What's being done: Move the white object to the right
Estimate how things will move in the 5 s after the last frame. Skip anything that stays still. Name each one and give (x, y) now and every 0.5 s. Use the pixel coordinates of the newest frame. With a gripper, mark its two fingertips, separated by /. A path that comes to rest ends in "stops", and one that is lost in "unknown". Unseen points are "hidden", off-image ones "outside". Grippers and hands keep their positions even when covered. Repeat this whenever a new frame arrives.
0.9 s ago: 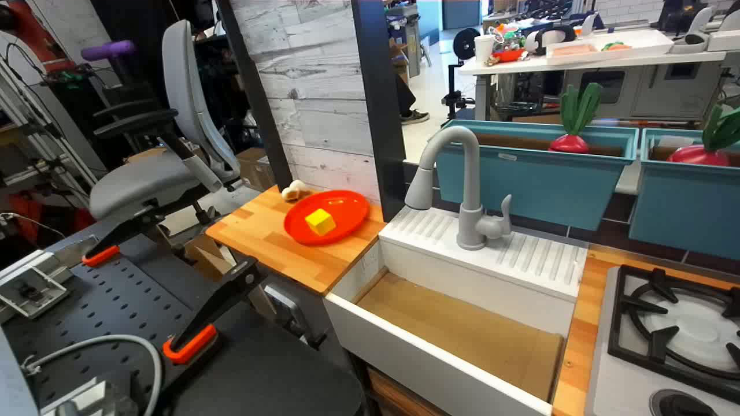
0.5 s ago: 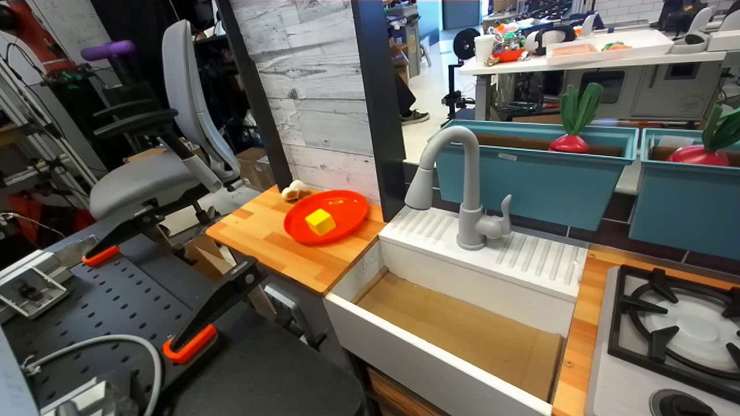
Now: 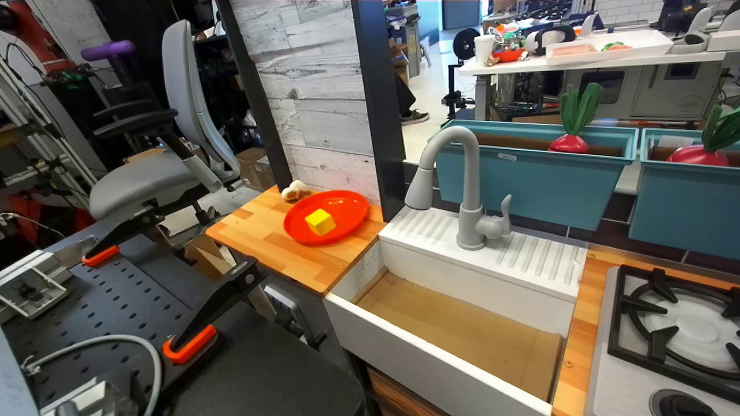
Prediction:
small white and tan plush toy: (295, 191) (295, 191) (295, 191) (295, 191) (295, 191) (293, 191) (291, 191) (274, 187) (259, 183) (293, 190) (315, 220)
gripper: (163, 8)/(121, 18) (236, 116)/(196, 114) (267, 159)/(232, 154) (282, 182)/(251, 174) (298, 191)/(269, 182) (300, 196)/(279, 190) (292, 197)/(286, 195) (273, 195)/(268, 194) (260, 190)/(255, 189) (299, 200)/(293, 197) (317, 233)/(311, 229)

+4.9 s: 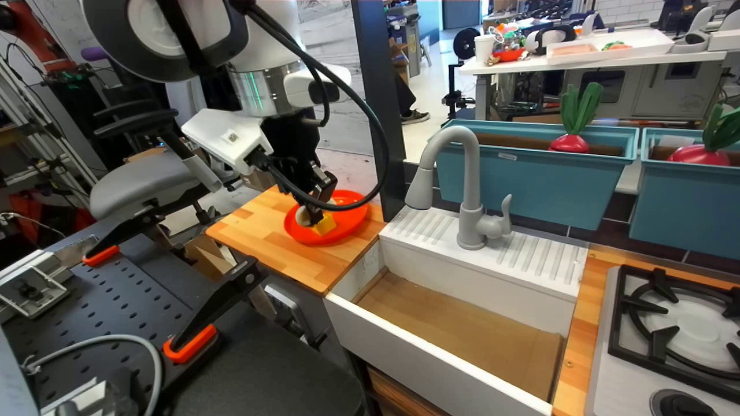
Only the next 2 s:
small white and tan plush toy: (313, 209) (321, 251) (324, 255) stops
gripper: (316, 222)/(311, 218) (321, 262)/(316, 258) (326, 270)/(321, 266) (330, 266)/(321, 259) (351, 247)/(323, 231)

